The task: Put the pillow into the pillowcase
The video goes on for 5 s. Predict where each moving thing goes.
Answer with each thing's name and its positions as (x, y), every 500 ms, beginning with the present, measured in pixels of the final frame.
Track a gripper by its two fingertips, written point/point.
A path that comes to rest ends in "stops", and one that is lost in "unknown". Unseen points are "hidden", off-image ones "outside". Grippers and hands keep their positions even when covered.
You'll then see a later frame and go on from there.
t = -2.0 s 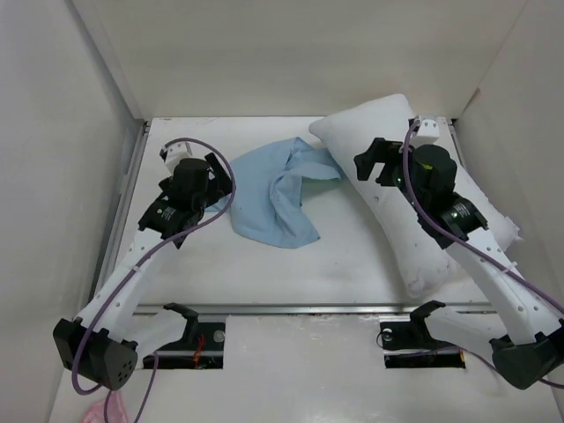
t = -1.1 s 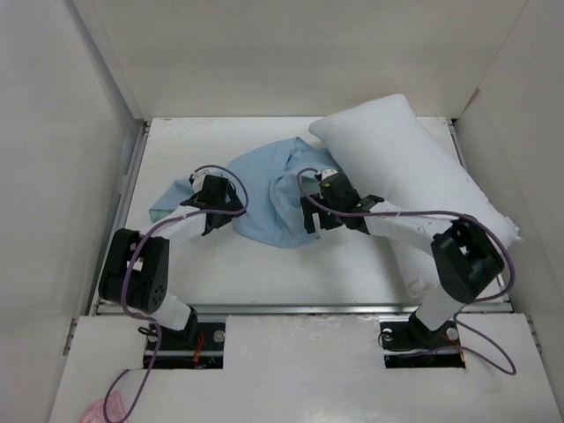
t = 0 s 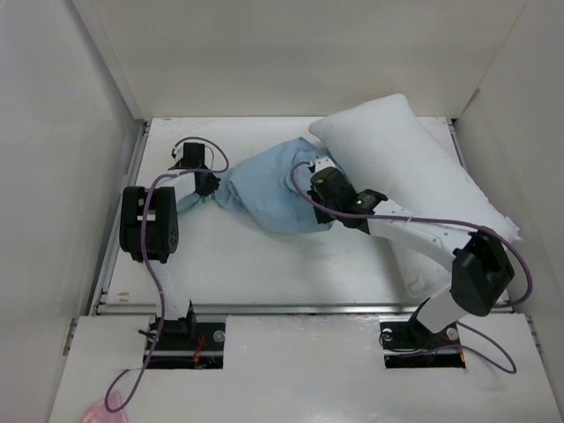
light blue pillowcase: (266, 187) (222, 86) (200, 99) (224, 176) (224, 176) (226, 176) (229, 181) (209, 126) (216, 160) (224, 201) (220, 195)
robot's left gripper: (214, 189)/(215, 188) (115, 42)/(116, 41) (108, 102)/(113, 95) (133, 166)/(155, 143) (138, 181)/(157, 161) (137, 183)/(145, 174) (140, 174)/(141, 173) (81, 101)/(83, 100) (52, 80)/(54, 78) (133, 184)/(155, 163) (171, 204)/(194, 184)
robot's right gripper: (318, 211)/(318, 211) (345, 51)/(345, 51) (318, 138)/(318, 137) (316, 205)/(343, 195) (272, 157)/(297, 150) (268, 173)/(286, 168) (287, 168)/(287, 168) (334, 94)/(334, 94) (353, 93)/(353, 93) (306, 157)/(333, 150) (299, 200)/(324, 192)

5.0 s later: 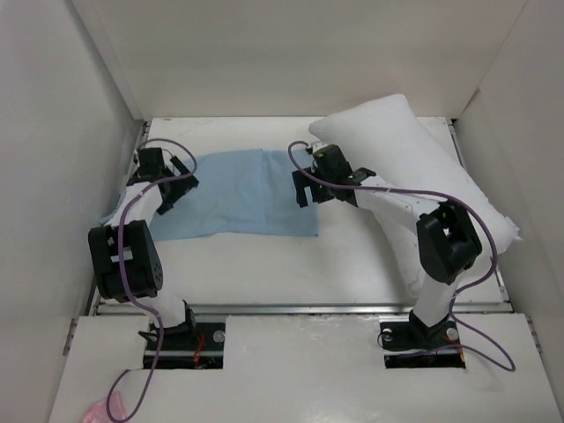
light blue pillowcase: (220, 195) (218, 196) (208, 199) (212, 201) (217, 201) (221, 188) (214, 126) (212, 113) (227, 154) (227, 192) (227, 196)
robot's left gripper: (171, 204)/(194, 185) (177, 234)/(197, 211) (193, 229)/(216, 209) (201, 235)/(222, 213) (231, 213)/(233, 212) (169, 133)/(170, 132) (152, 57)/(153, 56) (109, 19)/(111, 18) (180, 209)/(181, 208) (174, 244)/(188, 222) (167, 162)/(194, 142)
robot's right gripper: (299, 200)/(324, 192) (297, 218)/(318, 213) (302, 191)/(302, 191) (309, 178)/(309, 178) (325, 165)/(325, 165) (345, 136)/(345, 136) (313, 43)/(313, 43) (314, 35)/(314, 35) (312, 192)/(312, 192) (317, 231)/(327, 227) (334, 121)/(367, 119)

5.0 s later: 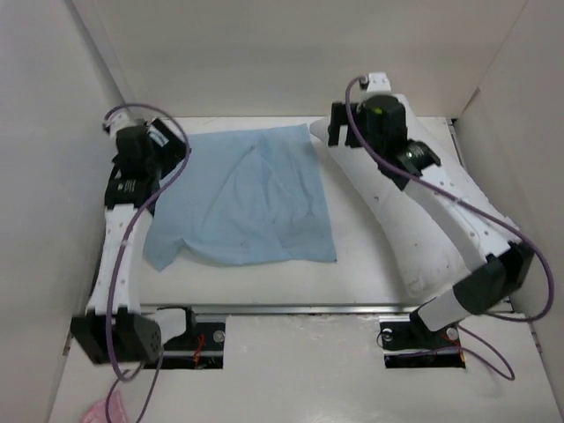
white pillow: (417, 192) (417, 192) (417, 191) (410, 195) (398, 202) (389, 206) (380, 209) (366, 213) (367, 210) (372, 213) (371, 219)
robot's left gripper: (160, 167)/(187, 145) (240, 175)/(268, 171) (235, 180)/(254, 176) (249, 168)/(250, 168) (262, 149)/(264, 149) (263, 158)/(265, 157) (266, 152)/(267, 152) (271, 151)/(273, 151) (279, 169)/(281, 168) (279, 142)/(281, 142) (289, 132)/(290, 132)
robot's right gripper: (331, 129)/(363, 126) (360, 126)/(389, 126) (357, 128)/(384, 128) (364, 127)/(364, 127) (366, 136)/(366, 136) (338, 151)/(338, 151) (330, 151)/(330, 151) (304, 166)/(304, 166) (309, 150)/(309, 150) (326, 143)/(326, 143) (296, 167)/(296, 167)

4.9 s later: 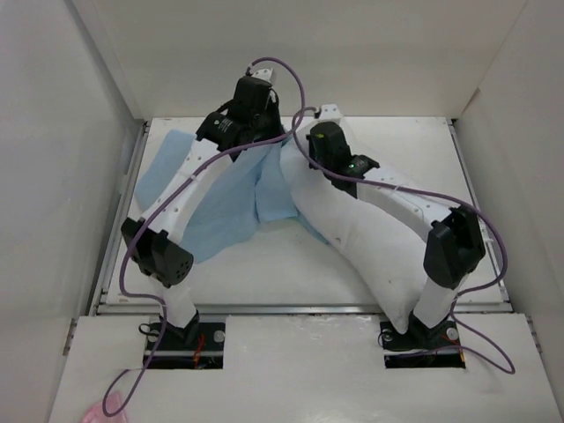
white pillow: (375, 219) (358, 222) (358, 220) (358, 220) (357, 220) (356, 216) (348, 220) (353, 221) stops
light blue pillowcase: (222, 189) (217, 200) (219, 202) (219, 202) (219, 200) (213, 197) (218, 198) (229, 187) (237, 178) (241, 175) (244, 172)
robot's left gripper: (283, 134)/(285, 134) (273, 143)/(274, 142) (231, 145)/(266, 139) (248, 141)/(276, 137) (265, 151)/(266, 151) (254, 131)/(256, 130) (289, 120)/(290, 120) (319, 124)/(321, 125) (286, 133)/(318, 137) (245, 188)/(273, 182) (255, 211)/(268, 208)
robot's right gripper: (314, 152)/(314, 152) (284, 177)/(309, 166) (299, 133)/(322, 121) (288, 150)/(308, 141) (296, 153)/(296, 153) (299, 150)/(299, 150) (279, 165)/(279, 165) (292, 143)/(292, 143) (315, 134)/(331, 134) (318, 171)/(342, 156) (294, 198)/(304, 188)

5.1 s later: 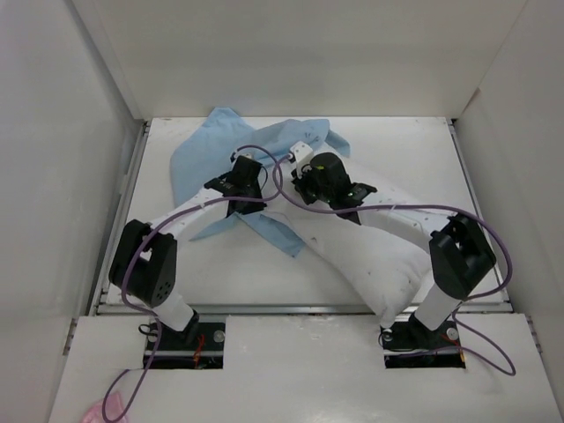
white pillow: (354, 225) (348, 215) (338, 205) (338, 205) (342, 208) (349, 194) (351, 195) (346, 215) (344, 224) stops
light blue pillowcase: (245, 172) (252, 162) (256, 153) (258, 153) (260, 156) (257, 168) (252, 181) (246, 198) (244, 210) stops
robot's left gripper: (259, 207)/(260, 207) (300, 209)/(302, 209) (302, 237)/(314, 240) (249, 206)/(276, 196) (271, 194)/(272, 194) (311, 211)/(312, 211) (319, 243)/(320, 243) (301, 198)/(328, 206) (267, 145)/(300, 143) (274, 157)/(284, 159) (278, 149)/(280, 150)
robot's right gripper: (298, 187)/(298, 187) (303, 157)/(303, 157) (303, 146)/(303, 146) (306, 149)/(306, 149) (307, 152)/(307, 152) (316, 138)/(316, 138) (314, 146)/(314, 146) (317, 124)/(345, 126) (331, 150)/(355, 151) (321, 167)/(342, 154) (300, 183)/(301, 183)

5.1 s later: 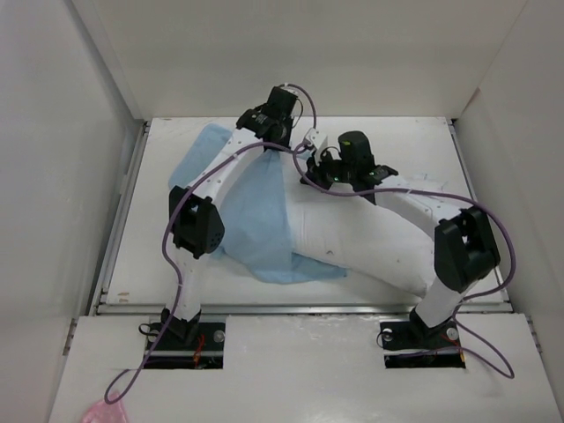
white pillow: (347, 224) (344, 222) (333, 209) (342, 217) (366, 240) (359, 237) (346, 215) (342, 200) (352, 202) (367, 207) (368, 208)
light blue pillowcase: (243, 208) (259, 177) (290, 146) (303, 154) (315, 176) (306, 171) (312, 149) (326, 127) (345, 136) (374, 137) (377, 133)
robot's left gripper: (280, 146)/(282, 146) (328, 120)/(329, 121) (345, 163)/(346, 163) (351, 166)/(352, 167) (360, 170)/(361, 171) (330, 144)/(331, 145) (345, 150)/(347, 151) (373, 180)/(374, 181) (364, 196)/(365, 196) (359, 182)/(378, 193) (286, 133)/(313, 132)
robot's right gripper: (300, 180)/(300, 180) (304, 167)/(304, 167) (310, 154)/(310, 154) (316, 151)/(331, 150) (351, 182)/(381, 183) (340, 209)/(366, 200) (341, 182)/(341, 182) (345, 161)/(345, 161) (346, 173)/(346, 173) (355, 176)/(376, 182) (361, 182)/(391, 186)

